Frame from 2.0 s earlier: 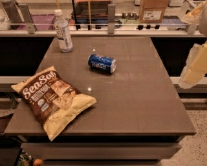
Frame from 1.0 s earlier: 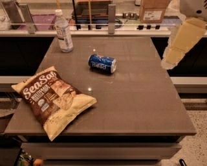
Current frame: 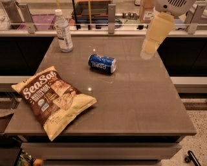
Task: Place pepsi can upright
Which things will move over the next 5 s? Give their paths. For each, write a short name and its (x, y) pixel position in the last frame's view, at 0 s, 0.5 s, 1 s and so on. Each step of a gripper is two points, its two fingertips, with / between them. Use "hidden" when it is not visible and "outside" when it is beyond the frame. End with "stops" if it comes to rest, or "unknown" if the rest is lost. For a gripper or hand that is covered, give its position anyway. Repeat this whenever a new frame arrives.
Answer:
robot gripper with yellow fingers: (146, 57)/(154, 12) (140, 54)/(148, 12) (133, 54)/(143, 14) (127, 55)/(137, 17) (122, 55)/(132, 19) (117, 57)/(127, 23) (109, 61)/(118, 29) (108, 61)/(118, 29) (107, 60)/(116, 29) (103, 62)/(113, 33) (99, 65)/(110, 38)

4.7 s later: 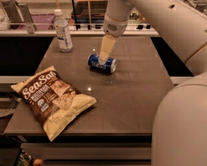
blue pepsi can: (102, 64) (102, 64) (102, 64) (102, 64) (102, 64) (102, 63) (101, 63) (101, 61) (102, 56) (104, 51) (105, 46)
robot gripper with yellow fingers: (102, 63)/(112, 34) (98, 65)/(109, 40) (94, 68)/(105, 45) (92, 70)/(102, 50) (94, 69)/(100, 56) (93, 68)/(99, 56) (93, 68)/(99, 56) (93, 66)/(99, 55) (94, 61)/(100, 50) (95, 56)/(101, 45) (96, 50)/(102, 39)

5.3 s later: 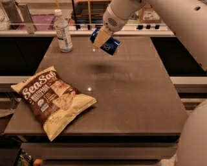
blue pepsi can: (105, 42) (102, 39) (99, 37) (100, 39) (101, 41) (100, 42) (99, 43) (98, 46) (98, 49) stops
robot gripper with yellow fingers: (96, 46)/(102, 35) (93, 43)/(98, 32) (89, 40)/(94, 29) (91, 42)/(95, 31) (92, 43)/(96, 33) (92, 43)/(95, 33) (91, 45)/(95, 35) (91, 47)/(95, 37) (91, 50)/(95, 40) stops

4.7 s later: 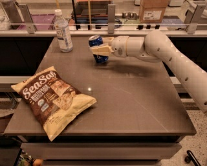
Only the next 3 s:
robot gripper with yellow fingers: (91, 50)/(95, 40) (92, 50)/(96, 41) (93, 51)/(97, 41) (93, 51)/(97, 41) (93, 51)/(97, 41) (92, 54)/(99, 40) (91, 58)/(101, 39)

